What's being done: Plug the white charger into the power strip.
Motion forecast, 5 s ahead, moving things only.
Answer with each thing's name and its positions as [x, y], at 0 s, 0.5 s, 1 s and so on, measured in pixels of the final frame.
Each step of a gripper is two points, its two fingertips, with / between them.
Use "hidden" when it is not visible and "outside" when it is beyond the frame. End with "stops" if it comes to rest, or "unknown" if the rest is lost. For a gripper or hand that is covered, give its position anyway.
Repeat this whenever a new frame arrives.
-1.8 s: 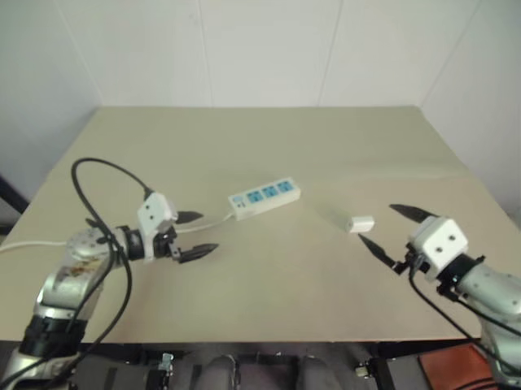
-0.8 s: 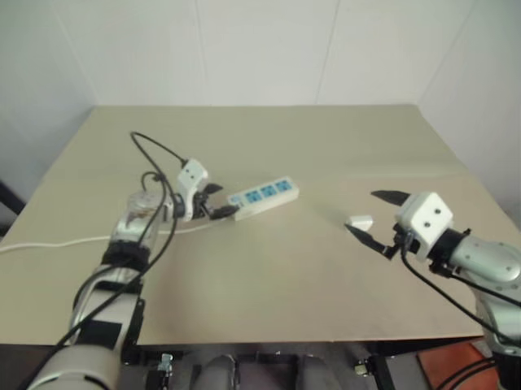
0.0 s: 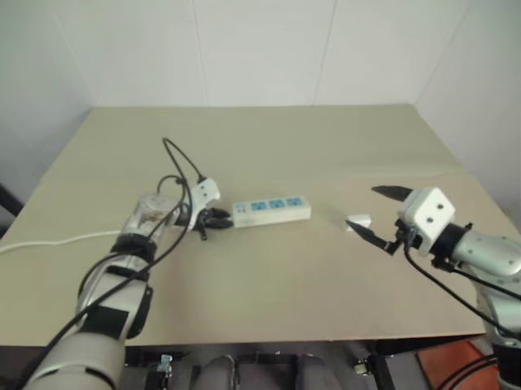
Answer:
white power strip with blue sockets: [271, 211] [270, 236] [270, 246] [270, 246] [268, 249] [268, 249] [268, 249] [271, 253] stops
left gripper: [230, 214]/[234, 223] [225, 240]/[230, 253] [226, 226]/[235, 252] [244, 219]/[251, 249] [251, 232]/[253, 265] [246, 236]/[248, 269] [245, 236]/[248, 270] [245, 239]/[250, 268] [248, 242]/[253, 272] stops
right gripper: [371, 188]/[345, 220] [369, 188]/[345, 220] [369, 191]/[346, 224] [369, 193]/[347, 226] [368, 195]/[345, 228] [367, 194]/[345, 228] [365, 192]/[344, 226] [367, 188]/[350, 223] [359, 191]/[357, 224] [349, 204]/[353, 233] [340, 214]/[344, 234]

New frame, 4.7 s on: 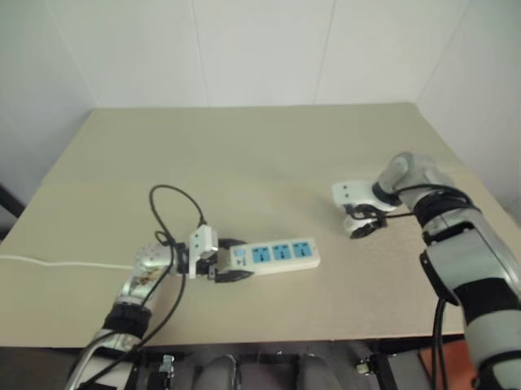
white charger: [357, 223] [347, 223] [277, 165] [267, 222] [260, 237] [262, 238] [263, 241] [264, 245] stops
right gripper: [345, 210]/[350, 237] [336, 217]/[340, 232] [265, 152]/[261, 164] [260, 209]/[254, 220] [253, 225]/[247, 238] [256, 227]/[250, 240] [256, 228]/[251, 242] [258, 233]/[253, 247] [263, 236]/[257, 251] [264, 235]/[259, 255] [265, 235]/[264, 265]

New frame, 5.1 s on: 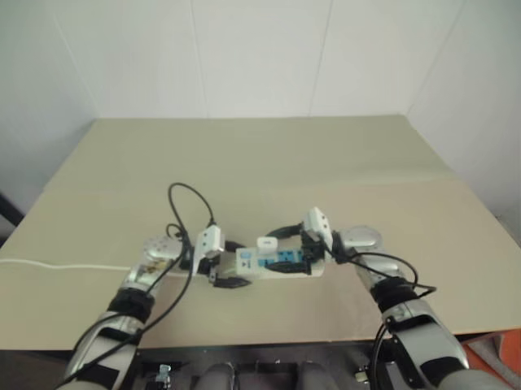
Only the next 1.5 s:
left gripper: [247, 247]/[252, 283] [227, 241]/[229, 276] [206, 234]/[206, 270] [194, 230]/[192, 266]
right gripper: [265, 235]/[265, 266] [308, 235]/[303, 267] [361, 236]/[351, 267] [392, 236]/[380, 268]

